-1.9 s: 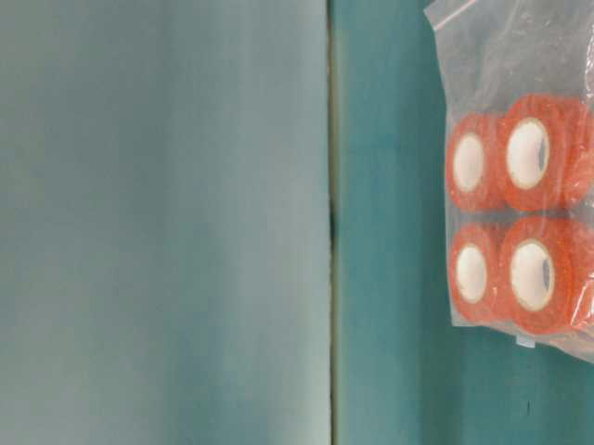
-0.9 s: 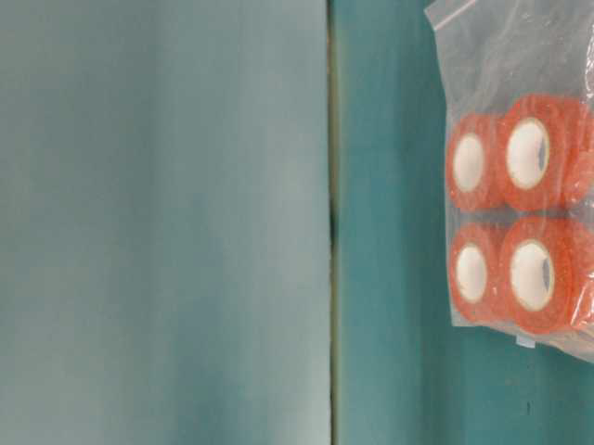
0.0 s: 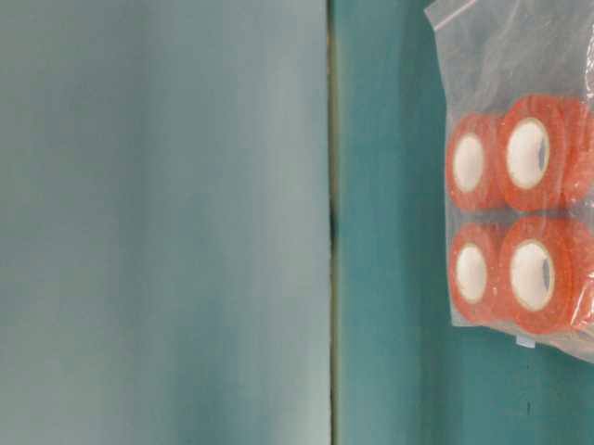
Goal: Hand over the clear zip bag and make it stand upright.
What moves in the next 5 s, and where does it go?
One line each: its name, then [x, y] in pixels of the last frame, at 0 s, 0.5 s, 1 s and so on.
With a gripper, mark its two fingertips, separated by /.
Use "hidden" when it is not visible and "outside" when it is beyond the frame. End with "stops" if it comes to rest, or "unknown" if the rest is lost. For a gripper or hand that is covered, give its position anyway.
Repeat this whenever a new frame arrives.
clear zip bag with orange tape rolls: [527, 174] [527, 174] [527, 174] [527, 174] [527, 174] [527, 174] [530, 174] [531, 173] [530, 173] [530, 173] [510, 148]
left gripper: outside [432, 1]/[455, 0] [452, 59]/[475, 0] [463, 85]/[496, 17] [491, 74]/[509, 30] [515, 64]/[516, 58] [526, 51]/[526, 47] [526, 49]/[526, 46] [517, 53]/[517, 50] [517, 48]/[517, 45] [470, 34]/[469, 31]
right gripper: outside outside outside outside outside outside outside outside outside [172, 438]/[179, 439] [170, 424]/[177, 426]

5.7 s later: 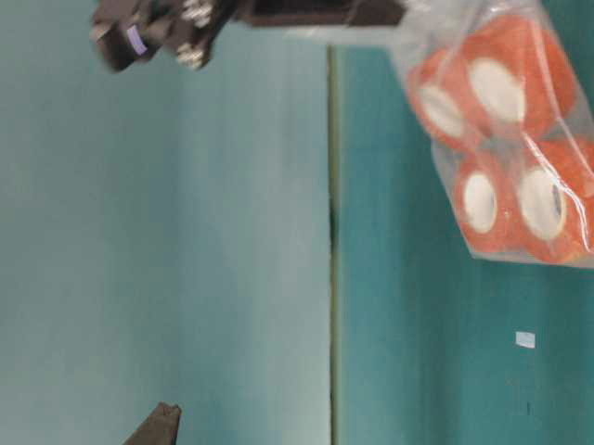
clear zip bag with orange tape rolls: [483, 111] [413, 111] [348, 116] [318, 109] [329, 135] [331, 175] [330, 196] [337, 201] [333, 198] [329, 194] [327, 193]
left gripper: [404, 13]/[402, 11] [305, 68]/[303, 66] [238, 130]/[236, 128] [213, 107]/[211, 107] [232, 133]/[230, 133] [238, 174]/[236, 174] [244, 194]/[242, 194] [250, 199]/[248, 199] stops
right gripper: [167, 405]/[175, 407] [160, 394]/[168, 397] [157, 388]/[166, 391] [236, 409]/[256, 436] [244, 413]/[261, 438] [247, 422]/[258, 439] [247, 426]/[255, 431] [247, 426]/[255, 431] [247, 426]/[255, 431] [246, 424]/[255, 430] [244, 408]/[256, 423]

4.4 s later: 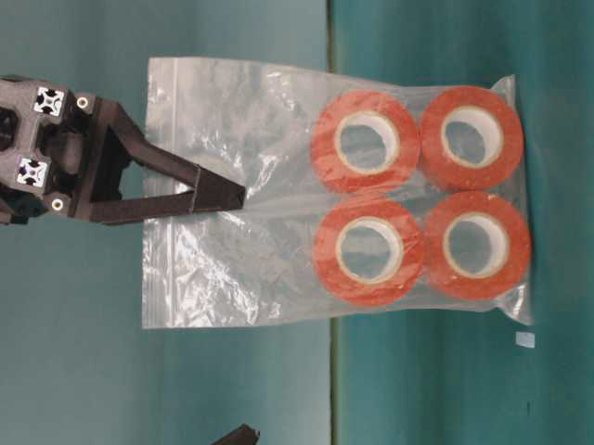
clear zip bag with orange tape rolls: [329, 195] [328, 193] [326, 192] [325, 192] [325, 192] [326, 189] [327, 188] [327, 187] [327, 182] stops
left gripper: [244, 197]/[242, 197] [248, 195]/[246, 195] [253, 193]/[251, 193] [254, 195]/[252, 195] [254, 194]/[253, 194] [257, 191]/[256, 191] [257, 194]/[255, 194] [257, 197]/[254, 197] [237, 193]/[236, 194] [171, 162]/[167, 165] [115, 86]/[132, 107]
right gripper: [247, 426]/[255, 431] [244, 411]/[256, 424] [242, 395]/[257, 417] [302, 357]/[327, 375] [380, 300]/[413, 302] [420, 240]/[449, 227] [438, 209]/[451, 199] [441, 203]/[447, 196] [443, 199]/[448, 194] [445, 200]/[450, 195] [446, 202]/[451, 197]

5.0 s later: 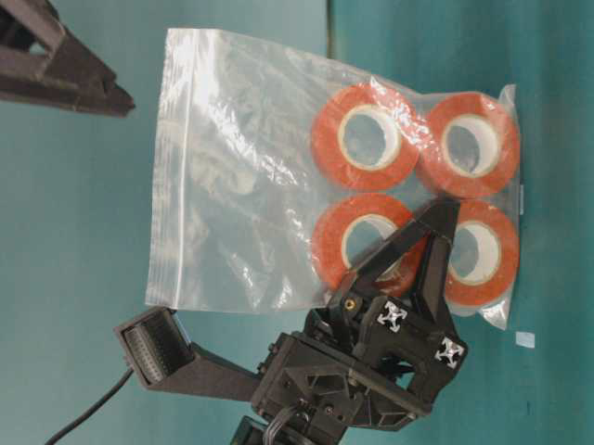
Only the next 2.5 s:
left gripper: [115, 84]/[133, 107] [119, 33]/[124, 35] [63, 2]/[74, 0] outside outside outside

